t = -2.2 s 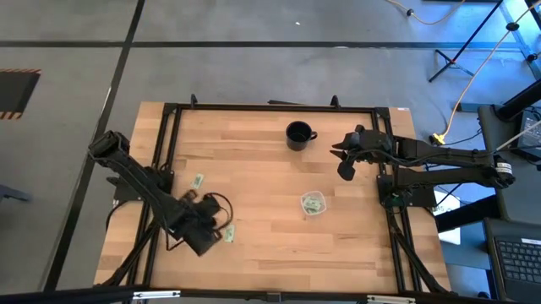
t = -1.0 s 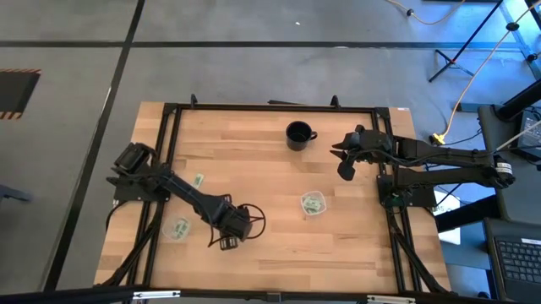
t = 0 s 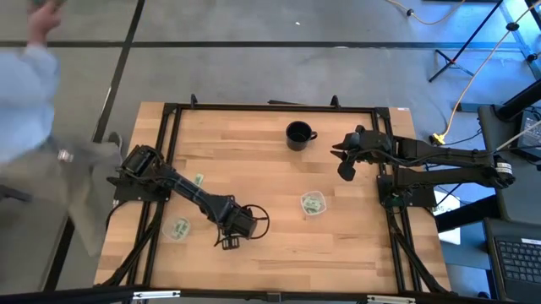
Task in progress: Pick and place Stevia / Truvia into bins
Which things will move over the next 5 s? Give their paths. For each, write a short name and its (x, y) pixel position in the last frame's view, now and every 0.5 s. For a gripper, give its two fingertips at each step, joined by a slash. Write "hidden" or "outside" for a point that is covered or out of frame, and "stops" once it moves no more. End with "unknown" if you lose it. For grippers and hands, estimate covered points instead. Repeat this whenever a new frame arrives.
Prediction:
robot's left gripper: (232, 226)/(232, 229) (233, 227)/(233, 228) (226, 225)/(226, 225) (201, 219)/(201, 219) (181, 219)/(181, 219) (176, 221)/(176, 221) (177, 221)/(177, 221) (176, 218)/(177, 219) (173, 216)/(179, 220) (184, 197)/(191, 201) (197, 173)/(203, 177)

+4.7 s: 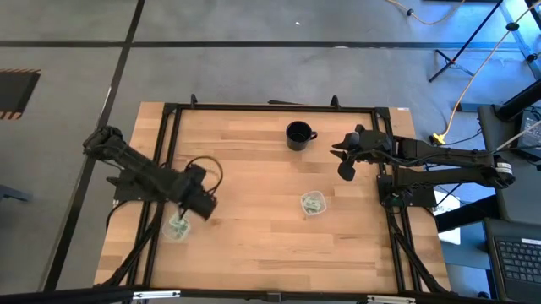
robot's left gripper: (188, 189)/(195, 193) (199, 163)/(205, 167) (201, 164)/(207, 167) (203, 172)/(208, 175) (203, 173)/(207, 177) (202, 177)/(205, 180) (202, 178)/(204, 179) (204, 180)/(204, 180) (211, 189)/(211, 189) (205, 217)/(205, 217) (186, 225)/(186, 225)

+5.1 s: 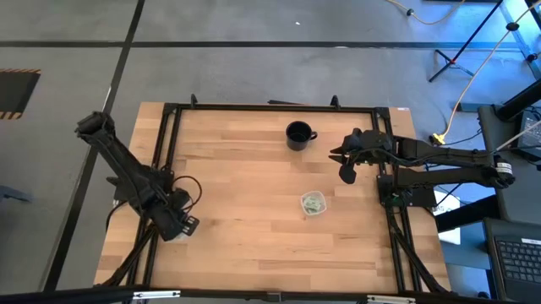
robot's left gripper: (186, 224)/(186, 224) (181, 217)/(181, 217) (176, 220)/(179, 222) (201, 198)/(204, 201) (217, 156)/(219, 159) (215, 144)/(217, 147) (205, 146)/(205, 149) (210, 154)/(211, 157) stops
robot's right gripper: (329, 157)/(330, 152) (329, 157)/(330, 152) (329, 157)/(330, 152) (326, 155)/(328, 150) (330, 143)/(329, 139) (341, 134)/(341, 130) (350, 145)/(349, 140) (360, 154)/(359, 149) (358, 154)/(357, 149) (351, 140)/(352, 136) (352, 133)/(354, 130)

